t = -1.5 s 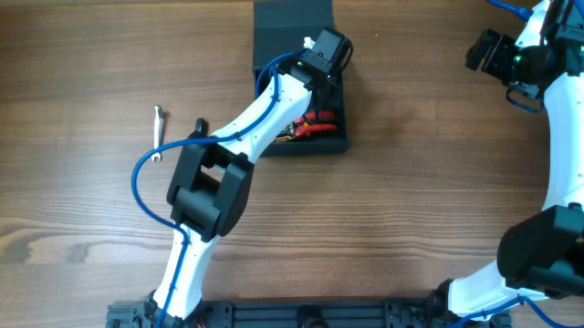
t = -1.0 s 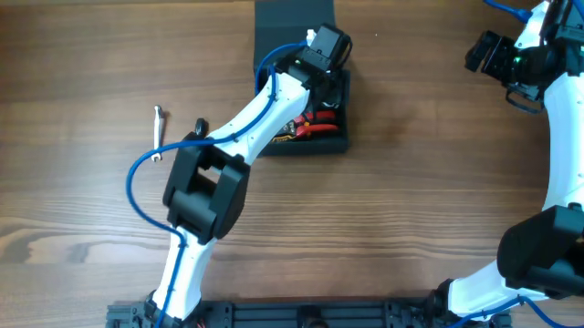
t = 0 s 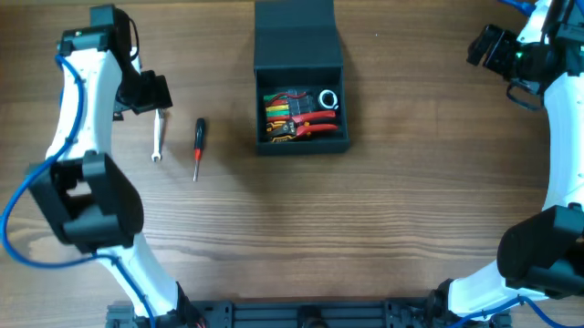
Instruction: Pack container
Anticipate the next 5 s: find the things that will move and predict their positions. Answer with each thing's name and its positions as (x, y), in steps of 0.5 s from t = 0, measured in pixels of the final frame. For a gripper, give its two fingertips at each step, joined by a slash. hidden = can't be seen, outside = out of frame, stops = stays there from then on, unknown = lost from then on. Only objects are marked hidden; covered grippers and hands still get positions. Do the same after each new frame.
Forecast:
small silver wrench: (158, 133) (158, 133) (158, 133) (158, 133) (165, 119) (173, 105) hidden hidden hidden hidden hidden
robot's left gripper: (126, 118)/(165, 109) (140, 102)/(169, 99) (146, 102)/(167, 102) (149, 113)/(168, 113) (162, 121)/(166, 121) (162, 123)/(163, 123) (266, 79)/(266, 79) (311, 110)/(311, 110) (310, 77)/(310, 77) (307, 77)/(307, 77) (309, 68)/(309, 100)
robot's right gripper: (471, 48)/(512, 68) (470, 50)/(511, 71) (469, 52)/(511, 73) (469, 53)/(510, 74) (469, 54)/(510, 75) (469, 54)/(510, 75) (470, 51)/(511, 71) (469, 53)/(510, 74) (468, 56)/(509, 77) (467, 60)/(508, 81) (466, 62)/(508, 83)

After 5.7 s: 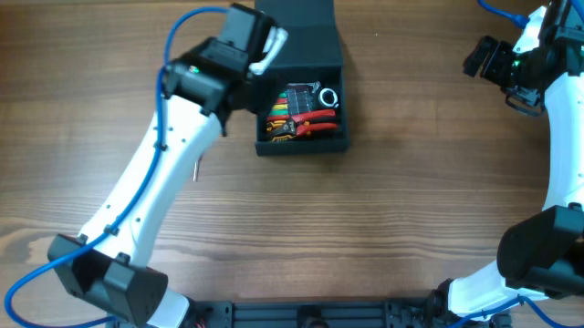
red and black screwdriver: (198, 149) (198, 149) (198, 149) (198, 146) (198, 143) (198, 141) hidden hidden hidden (305, 119) (305, 119)
robot's left gripper: (225, 59)/(270, 88) (140, 125)/(180, 116) (180, 127)/(211, 125) (192, 134)/(215, 133) (202, 134)/(204, 134) (217, 74)/(220, 75) (327, 106)/(327, 108) (321, 94)/(322, 117) (272, 36)/(296, 57) (202, 22)/(202, 22) (225, 52)/(225, 52)
robot's right gripper: (466, 63)/(507, 84) (466, 63)/(507, 84) (466, 63)/(507, 84) (466, 63)/(507, 84) (466, 63)/(507, 84) (466, 62)/(507, 84) (466, 63)/(507, 84) (466, 63)/(507, 84) (467, 63)/(488, 75) (416, 21)/(416, 22) (369, 60)/(369, 60)

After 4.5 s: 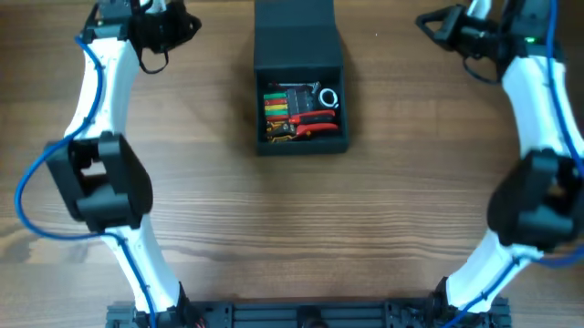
dark box with hinged lid: (300, 78) (300, 78) (300, 77) (301, 77) (301, 84) (300, 109) stops
robot's left gripper: (202, 22)/(202, 22) (225, 52)/(225, 52) (257, 61)/(257, 61) (267, 31)/(267, 31) (277, 40)/(277, 40) (267, 26)/(267, 26) (266, 59)/(266, 59) (255, 55)/(255, 55) (263, 84)/(263, 84) (263, 95)/(263, 95) (151, 63)/(171, 59)
robot's right gripper: (416, 21)/(416, 22) (369, 60)/(369, 60) (339, 67)/(339, 67) (342, 39)/(342, 39) (344, 35)/(344, 35) outside outside outside (335, 71)/(335, 71) (338, 93)/(338, 93) (421, 6)/(421, 6)

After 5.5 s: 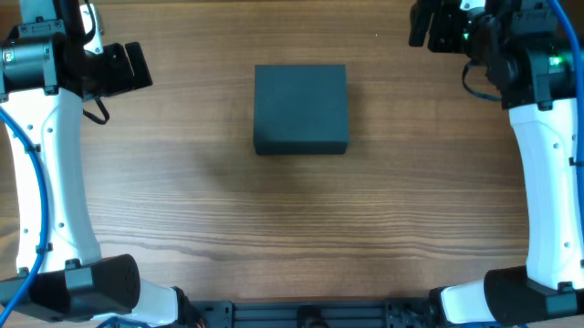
robot's left gripper: (88, 86)/(143, 72) (88, 86)/(143, 72) (87, 86)/(142, 72) (88, 86)/(142, 72) (88, 86)/(143, 72) (88, 86)/(143, 72) (88, 86)/(143, 72) (69, 64)/(133, 48) (126, 170)/(175, 157) (132, 192)/(179, 179) (136, 187)/(180, 175)
robot's right gripper: (412, 12)/(470, 15) (412, 14)/(470, 16) (442, 44)/(510, 38) (434, 165)/(488, 164) (430, 173)/(482, 173) stops

